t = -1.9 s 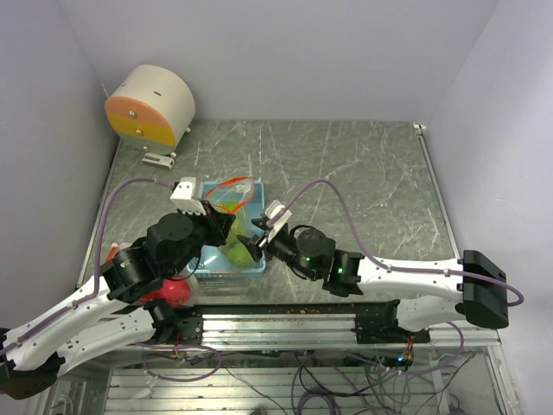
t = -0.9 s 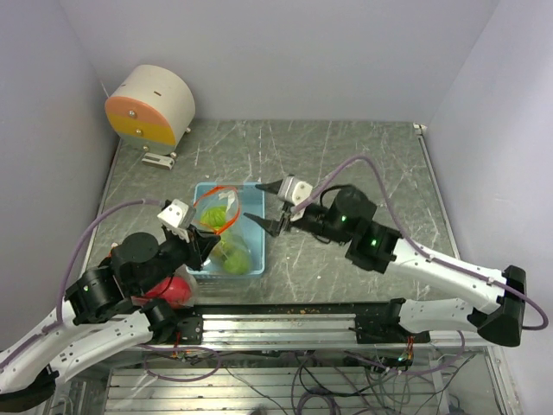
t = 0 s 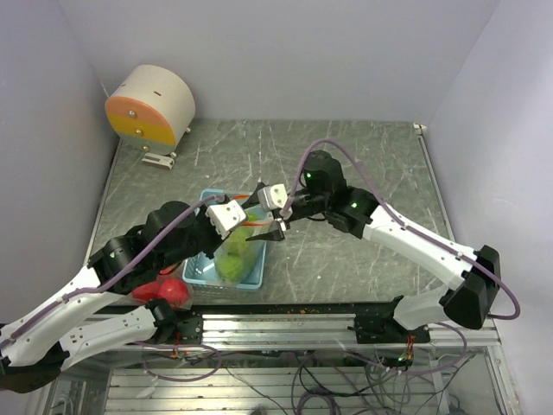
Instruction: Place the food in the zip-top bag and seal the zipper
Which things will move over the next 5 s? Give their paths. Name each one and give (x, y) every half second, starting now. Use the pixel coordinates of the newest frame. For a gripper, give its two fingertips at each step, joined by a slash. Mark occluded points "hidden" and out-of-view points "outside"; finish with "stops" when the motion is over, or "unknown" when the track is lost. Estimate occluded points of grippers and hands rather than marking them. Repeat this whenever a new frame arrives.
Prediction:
robot's left gripper: (233, 222)/(235, 225) (232, 229)/(233, 232) (236, 231)/(237, 234) (210, 205)/(232, 237) (204, 213)/(228, 243) (226, 219)/(242, 239) (240, 230)/(240, 231) (235, 237)/(235, 237) (237, 240)/(237, 241) (235, 241)/(235, 242) (232, 242)/(232, 243)
robot's right gripper: (245, 238)/(237, 212) (243, 238)/(235, 218) (236, 239)/(235, 236) (236, 227)/(236, 227) (241, 227)/(241, 227) (247, 238)/(247, 238) (247, 240)/(247, 239) (253, 234)/(250, 218) (235, 244)/(229, 228) (229, 245)/(226, 237) (228, 237)/(228, 236)

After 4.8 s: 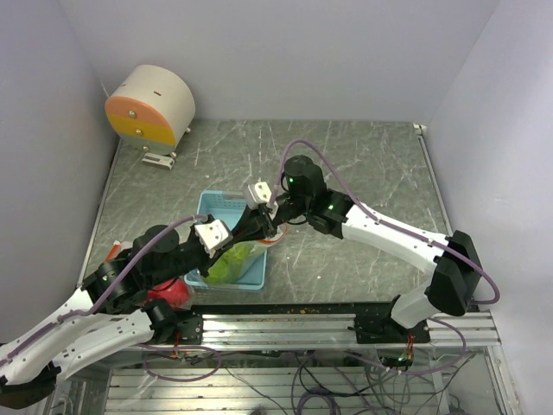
clear zip-top bag with orange zipper and green fruit: (242, 252) (243, 252) (246, 247) (248, 250) (249, 252) (246, 250) (243, 250) (240, 252) (238, 253) (223, 253) (213, 249)
robot's left gripper: (233, 243)/(233, 243) (229, 240)/(231, 243) (221, 226)/(239, 253) (211, 208)/(234, 239) (242, 230)/(243, 233) (241, 233)/(242, 234) (236, 235)/(237, 235) (235, 234)/(236, 234) (234, 233)/(234, 234) (213, 230)/(214, 231) (187, 220)/(188, 220)
robot's right gripper: (228, 240)/(227, 238) (236, 225)/(236, 223) (234, 216)/(233, 214) (239, 227)/(238, 226) (238, 228)/(238, 227) (240, 233)/(233, 219) (240, 232)/(233, 215) (235, 232)/(231, 221) (233, 230)/(232, 229) (239, 229)/(239, 228) (267, 216)/(267, 215)

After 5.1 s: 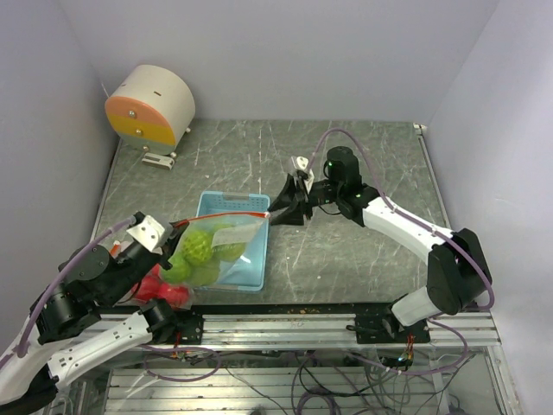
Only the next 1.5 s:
clear zip-top bag with orange zipper and green fruit: (212, 247) (225, 234) (232, 218) (227, 218)
robot's left gripper: (187, 218)/(188, 219) (209, 198)/(210, 199) (197, 181)/(233, 192) (180, 186)/(217, 193)
robot's right gripper: (270, 222)/(268, 210) (279, 199)/(289, 179) (287, 184)/(305, 172) (289, 182)/(309, 174)

